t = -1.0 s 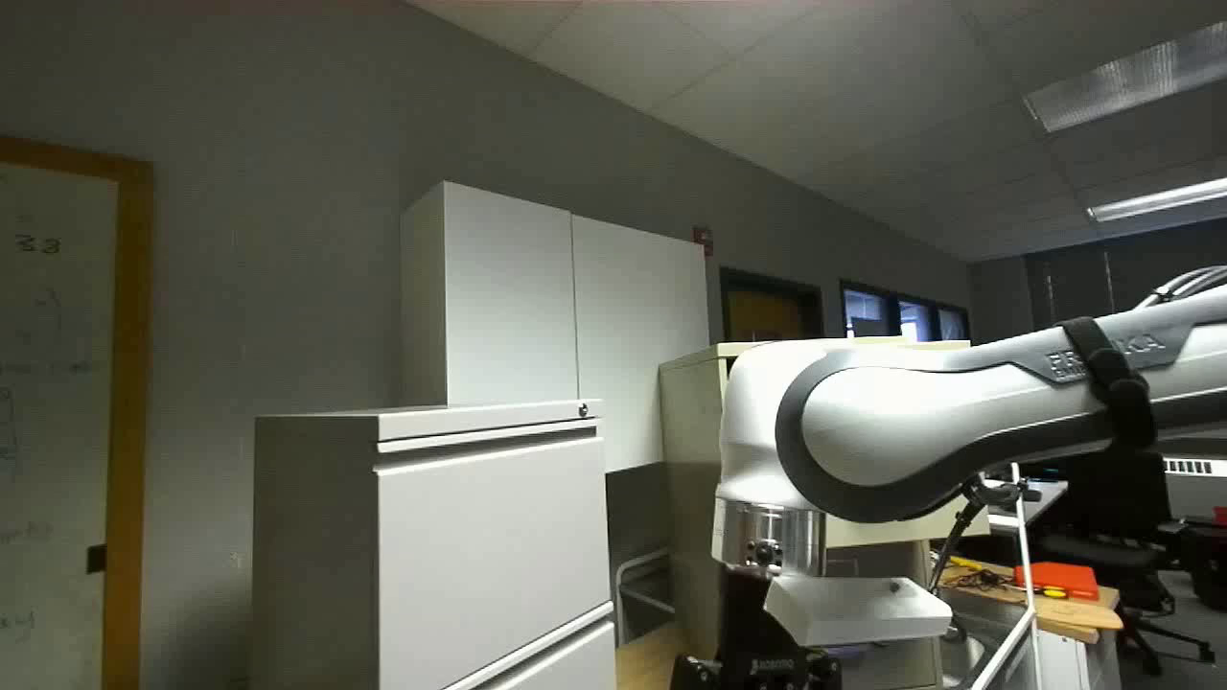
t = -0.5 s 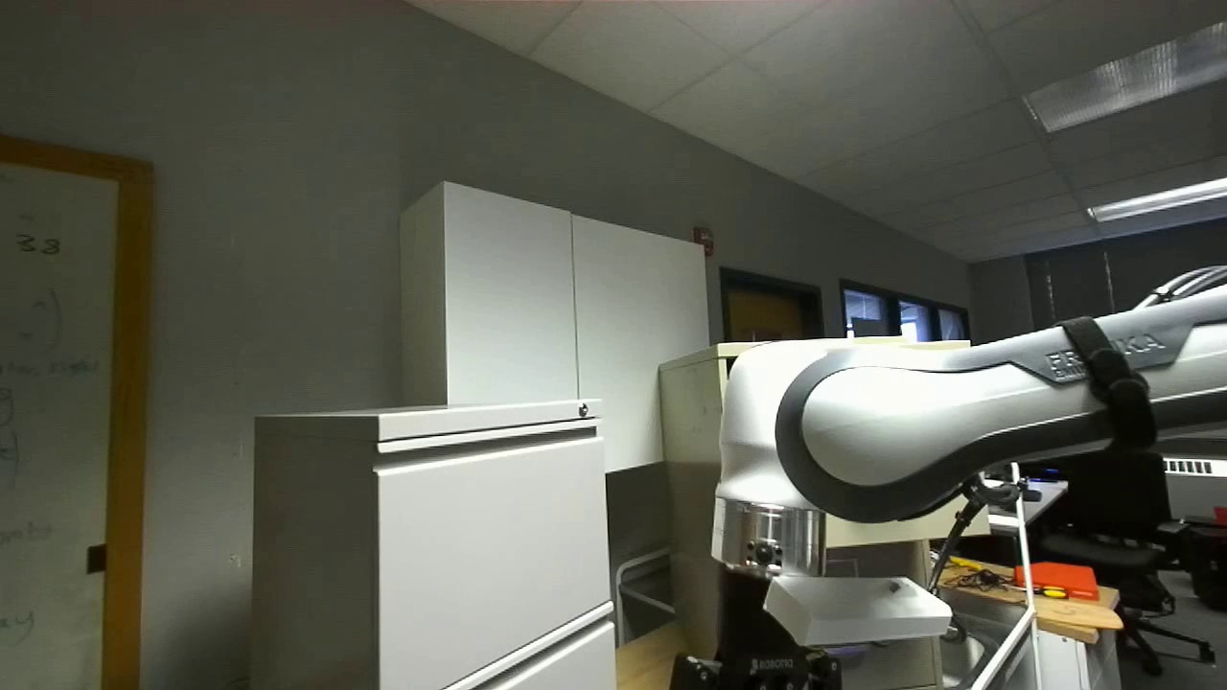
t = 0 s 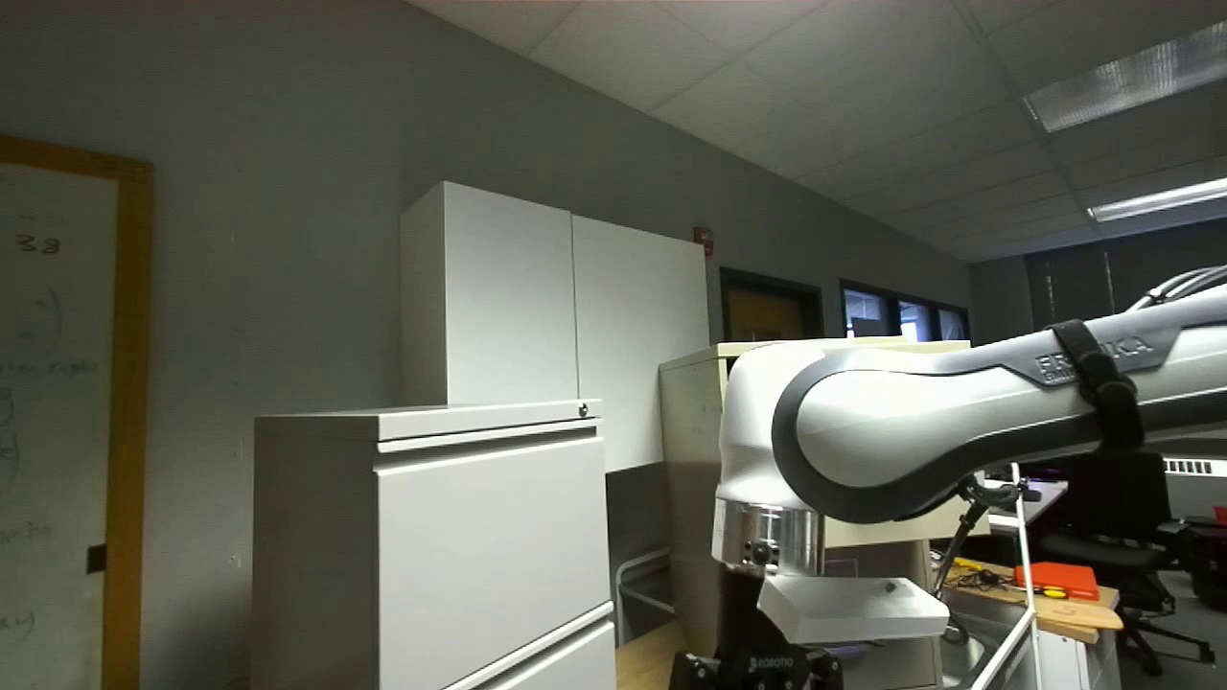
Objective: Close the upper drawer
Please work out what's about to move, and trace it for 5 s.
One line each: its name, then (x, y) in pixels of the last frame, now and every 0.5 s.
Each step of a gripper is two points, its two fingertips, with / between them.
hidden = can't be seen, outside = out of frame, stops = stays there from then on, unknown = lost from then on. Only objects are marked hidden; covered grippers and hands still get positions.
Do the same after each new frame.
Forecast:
beige filing cabinet drawer: (865, 447) (865, 447) (865, 447) (865, 447) (865, 447) (862, 447) (858, 446) (850, 444) (842, 442) stops
gripper: outside outside (794, 664)/(762, 656) (810, 571)/(810, 571) (824, 522)/(823, 522) (801, 496)/(800, 496) (796, 492)/(796, 492) (785, 488)/(785, 487) (774, 483)/(773, 483) stops

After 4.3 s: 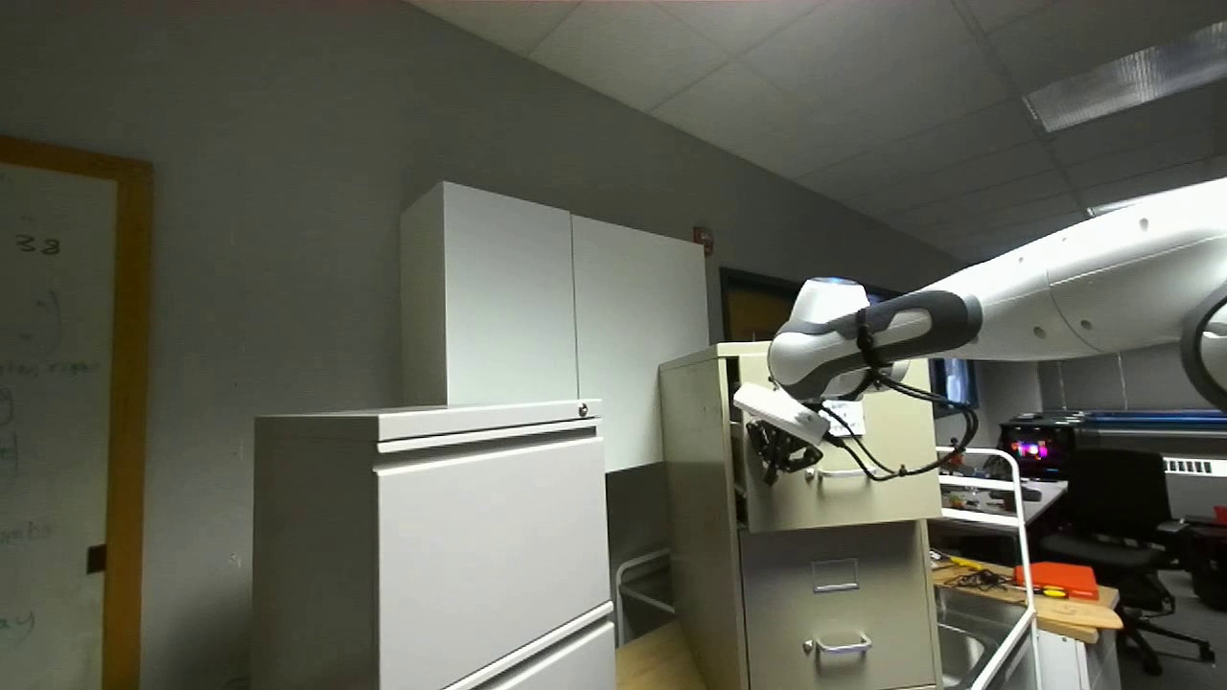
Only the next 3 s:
gripper: (773, 483)/(773, 482) (773, 482)/(772, 482) (772, 482)/(772, 482) (771, 479)/(770, 479) (760, 430)/(759, 429) (802, 407)/(802, 406) (801, 405)/(801, 405)

